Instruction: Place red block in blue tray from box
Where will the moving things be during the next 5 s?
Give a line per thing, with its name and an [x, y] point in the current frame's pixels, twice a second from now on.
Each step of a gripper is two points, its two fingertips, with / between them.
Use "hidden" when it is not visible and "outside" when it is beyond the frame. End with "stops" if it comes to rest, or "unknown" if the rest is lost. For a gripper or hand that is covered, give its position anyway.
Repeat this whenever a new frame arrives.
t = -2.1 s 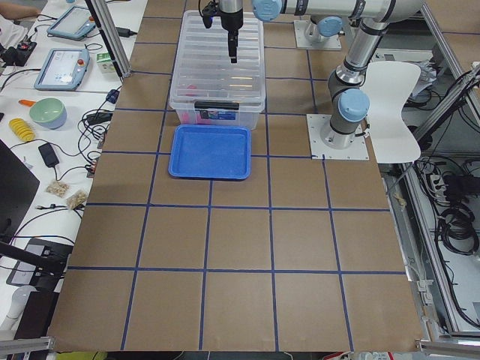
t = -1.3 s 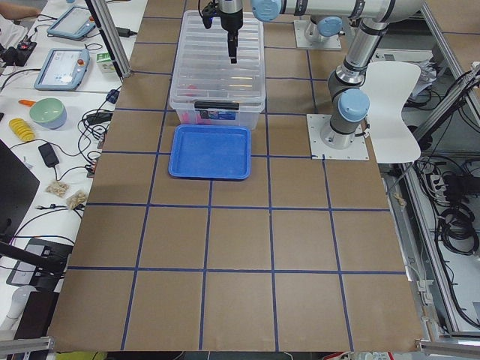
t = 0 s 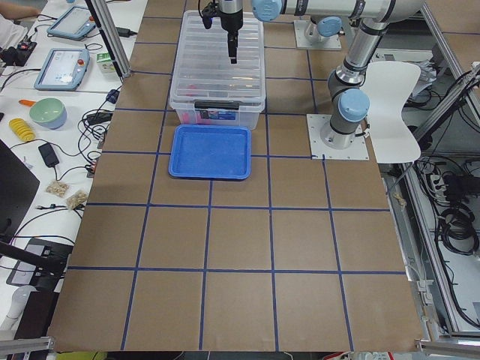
clear plastic box lid: [221, 54] [221, 51] [221, 44] [222, 34] [222, 24] [223, 19] stops
robot's left gripper: [234, 64]/[236, 49] [234, 64]/[235, 49] [234, 64]/[235, 49] [234, 64]/[236, 50] [225, 69]/[228, 54] [215, 79]/[217, 65] [212, 95]/[215, 82] [214, 104]/[216, 92] [216, 108]/[218, 96] [216, 111]/[218, 100] [216, 113]/[218, 102]
robot's right gripper: [223, 17]/[225, 7] [224, 16]/[224, 6] [223, 8]/outside [224, 0]/outside outside outside outside outside outside outside outside

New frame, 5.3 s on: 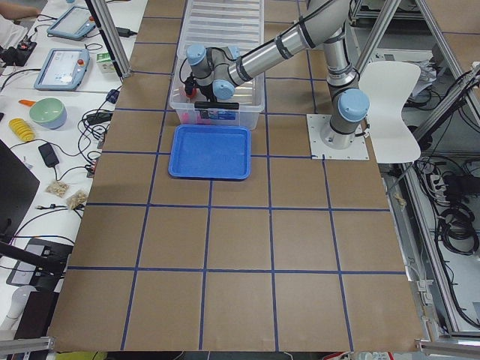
red block: hidden hidden hidden [199, 86] [201, 108] [203, 132] [205, 146] [206, 149] [208, 151] stops
robot's left gripper: [216, 112]/[217, 105] [209, 102]/[210, 97] [202, 81]/[203, 75] [198, 90]/[199, 83] [199, 124]/[201, 117] [202, 143]/[203, 137] [206, 154]/[207, 147] [207, 159]/[209, 147] [203, 152]/[206, 134] [205, 124]/[209, 106] [215, 87]/[219, 70]

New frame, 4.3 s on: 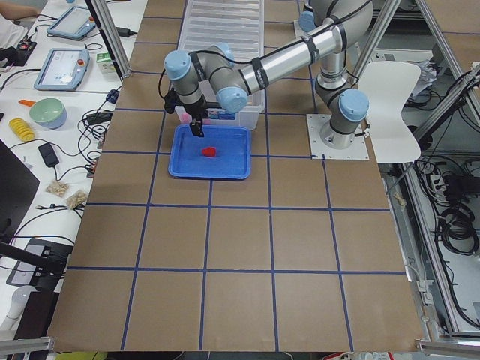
clear plastic box lid: [223, 17] [223, 19] [223, 21] [223, 24] [222, 30] [221, 42] [221, 50] [221, 54] stops
robot's left gripper: [202, 136]/[206, 118] [211, 101]/[215, 83] [223, 71]/[227, 55] [231, 63]/[234, 47] [236, 64]/[237, 48] stops
robot's right gripper: outside outside outside outside outside [227, 5]/outside [226, 11]/[228, 2] [225, 11]/[227, 2] outside outside outside

